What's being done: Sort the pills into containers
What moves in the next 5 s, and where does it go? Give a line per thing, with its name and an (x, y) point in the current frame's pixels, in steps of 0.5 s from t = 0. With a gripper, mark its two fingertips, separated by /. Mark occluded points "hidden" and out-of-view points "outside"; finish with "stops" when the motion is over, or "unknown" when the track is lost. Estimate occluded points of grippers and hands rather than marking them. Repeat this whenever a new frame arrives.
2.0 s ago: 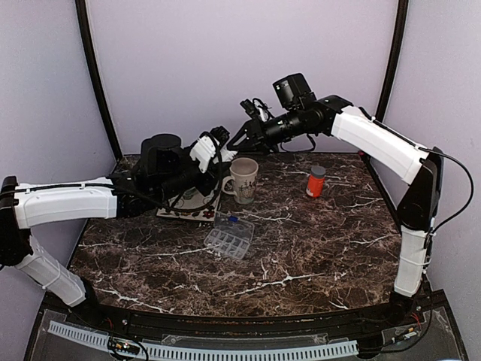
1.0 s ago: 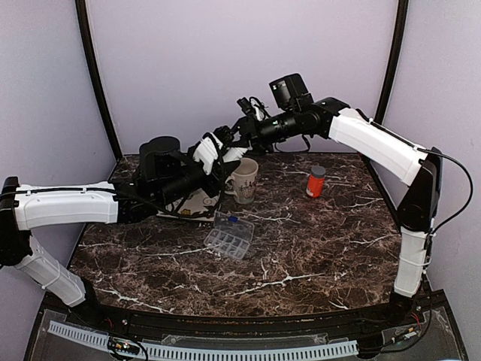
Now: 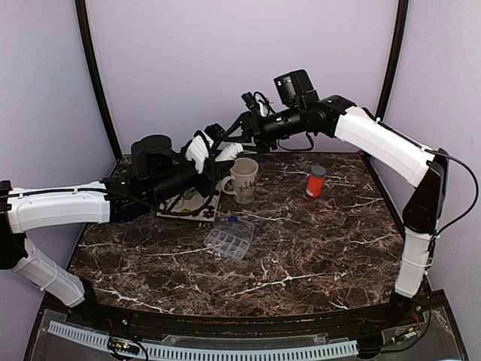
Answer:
small white pill bottle: (229, 152) (229, 152) (228, 151) (226, 150) (223, 148) stops
robot's left gripper: (222, 153)/(232, 162) (222, 153)/(231, 162) (221, 153)/(230, 162) (219, 152)/(229, 161) (216, 150)/(225, 158) (217, 150)/(226, 158) (217, 146)/(227, 154) stops
robot's right gripper: (224, 139)/(235, 146) (223, 138)/(235, 145) (225, 130)/(236, 138) (233, 127)/(244, 136) (238, 126)/(247, 136) (236, 127)/(243, 138) (233, 130)/(240, 142) (232, 131)/(239, 144) (231, 131)/(237, 143) (229, 133)/(235, 144) (228, 132)/(232, 141)

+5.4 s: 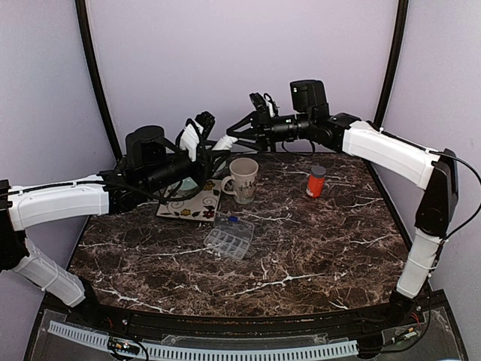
robot's left gripper: (220, 145)/(229, 153) (219, 142)/(228, 150) (222, 151)/(228, 158) (225, 157)/(228, 162) (228, 151)/(229, 154) (225, 153)/(227, 157) (223, 152)/(231, 160) (219, 153)/(228, 162) (221, 149)/(230, 158) (216, 148)/(226, 156) (212, 146)/(221, 153)
robot's right gripper: (228, 134)/(231, 140) (225, 131)/(229, 135) (226, 141)/(230, 143) (227, 146)/(231, 148) (227, 139)/(231, 140) (223, 142)/(228, 144) (224, 145)/(230, 148) (221, 147)/(228, 151) (214, 146)/(224, 153) (213, 148)/(225, 155) (217, 149)/(230, 155)

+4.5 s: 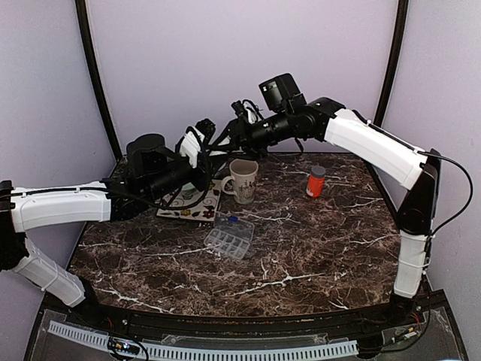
small white pill bottle: (220, 147) (214, 144) (208, 144) (208, 142) (214, 152) stops
robot's left gripper: (216, 148)/(226, 156) (212, 146)/(221, 153) (205, 147)/(213, 153) (209, 147)/(212, 151) (216, 159)/(216, 161) (218, 157)/(216, 159) (219, 158)/(217, 159) stops
robot's right gripper: (213, 148)/(225, 155) (217, 149)/(230, 155) (230, 143)/(241, 144) (227, 138)/(238, 138) (224, 136)/(234, 136) (220, 140)/(230, 140) (219, 141)/(228, 142) (219, 138)/(227, 140) (219, 142)/(224, 143) stops

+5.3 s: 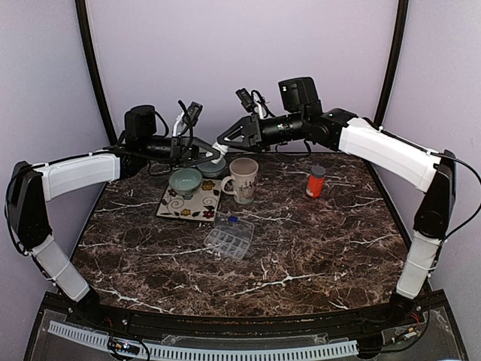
small white pill bottle: (217, 152) (219, 150) (227, 149) (233, 149) (237, 149) (223, 147) (216, 145) (220, 144) (224, 144) (225, 150) (223, 151)
robot's left gripper: (221, 154)/(218, 155) (223, 153)/(222, 155) (229, 149)/(236, 155) (225, 151)/(234, 158) (233, 149)/(242, 158) (219, 144)/(228, 152) (214, 147)/(222, 153) (206, 141)/(212, 146) (224, 149)/(224, 152) (226, 157)/(223, 157) (226, 156)/(223, 156)
robot's right gripper: (219, 141)/(223, 143) (220, 140)/(224, 143) (228, 140)/(233, 143) (226, 144)/(232, 148) (219, 142)/(232, 150) (223, 136)/(236, 144) (224, 137)/(247, 147) (253, 126)/(269, 135) (244, 121)/(258, 121) (237, 134)/(249, 131) (229, 143)/(239, 140)

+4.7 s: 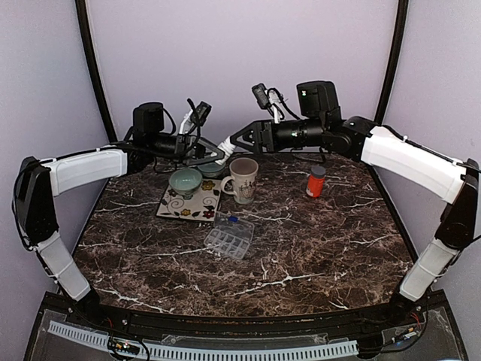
small white pill bottle: (224, 150) (223, 152) (222, 150) (222, 147) (229, 140) (229, 141) (231, 139) (234, 143) (236, 143) (259, 149) (303, 161)
robot's left gripper: (226, 156)/(222, 156) (227, 156)/(223, 156) (227, 155)/(222, 155) (226, 150)/(224, 151) (229, 141)/(236, 147) (224, 141)/(234, 149) (222, 135)/(232, 144) (225, 134)/(240, 147) (214, 145)/(230, 159) (195, 149)/(212, 162) (186, 154)/(204, 166)
robot's right gripper: (231, 140)/(243, 138) (227, 142)/(235, 140) (225, 141)/(229, 141) (223, 137)/(227, 138) (228, 131)/(234, 133) (227, 135)/(233, 137) (226, 130)/(231, 132) (227, 138)/(233, 141) (231, 139)/(236, 141) (253, 131)/(260, 133) (314, 136)/(321, 138)

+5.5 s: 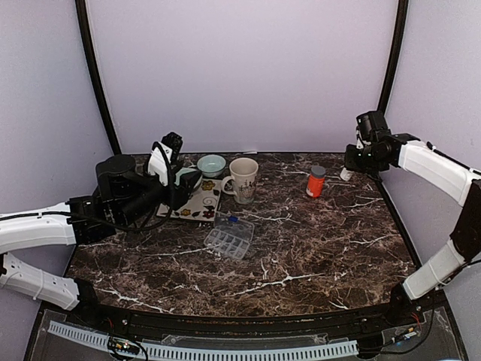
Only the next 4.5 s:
small white pill bottle: (346, 173) (341, 186) (337, 190) (337, 190) (337, 190) (337, 190) (337, 190) (337, 190) (337, 190) hidden
robot's left gripper: (183, 163)/(200, 173) (178, 165)/(195, 175) (178, 169)/(195, 179) (178, 170)/(195, 179) (179, 171)/(196, 180) (183, 173)/(199, 183) (184, 202)/(195, 207) (183, 230)/(185, 231) (193, 251)/(194, 251) (203, 254)/(203, 255)
robot's right gripper: (347, 162)/(354, 164) (341, 178)/(347, 179) (337, 182)/(344, 183) (335, 181)/(345, 182) (334, 180)/(346, 181) (335, 153)/(348, 155) (286, 168)/(296, 167) (248, 186)/(255, 186) (240, 200)/(244, 199) (242, 213)/(245, 212)

